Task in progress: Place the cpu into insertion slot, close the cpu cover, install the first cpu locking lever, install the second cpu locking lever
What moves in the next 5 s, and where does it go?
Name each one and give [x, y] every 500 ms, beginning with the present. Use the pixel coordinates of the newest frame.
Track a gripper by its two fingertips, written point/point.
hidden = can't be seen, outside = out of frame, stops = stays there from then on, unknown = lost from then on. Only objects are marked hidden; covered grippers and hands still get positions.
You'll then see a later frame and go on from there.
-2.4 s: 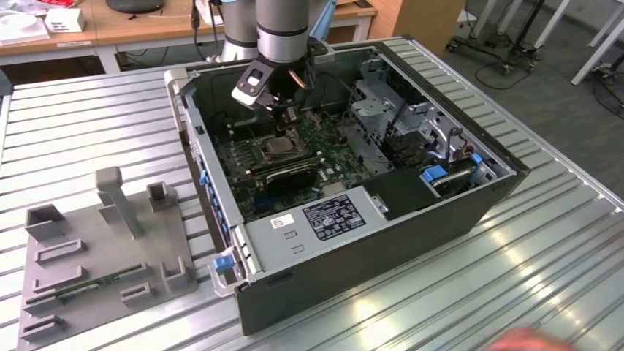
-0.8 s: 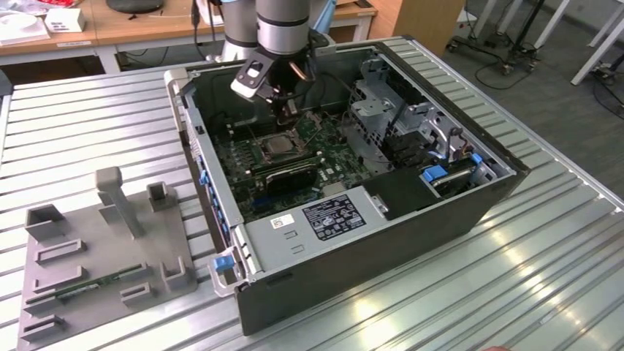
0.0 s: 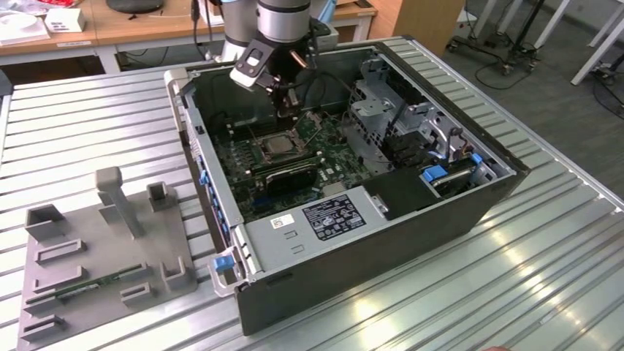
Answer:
gripper: [283, 126]/[283, 126] [283, 123]/[283, 122] [283, 120]/[283, 120] [283, 120]/[283, 119] [283, 120]/[283, 119] [285, 119]/[285, 119] [290, 118]/[290, 118] [296, 116]/[296, 116] [302, 115]/[302, 115] [309, 114]/[308, 113] [316, 112]/[316, 112]

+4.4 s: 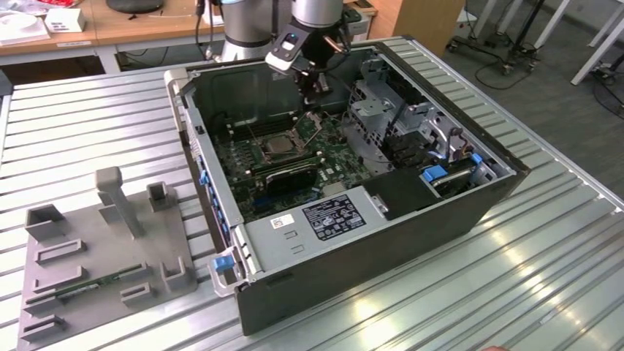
gripper: [307, 114]/[307, 114] [315, 112]/[314, 112] [322, 111]/[322, 110] [327, 109]/[327, 109] [329, 110]/[328, 110] [328, 113]/[328, 112] [328, 113]/[328, 113] [328, 114]/[328, 114] [328, 116]/[328, 116] stops

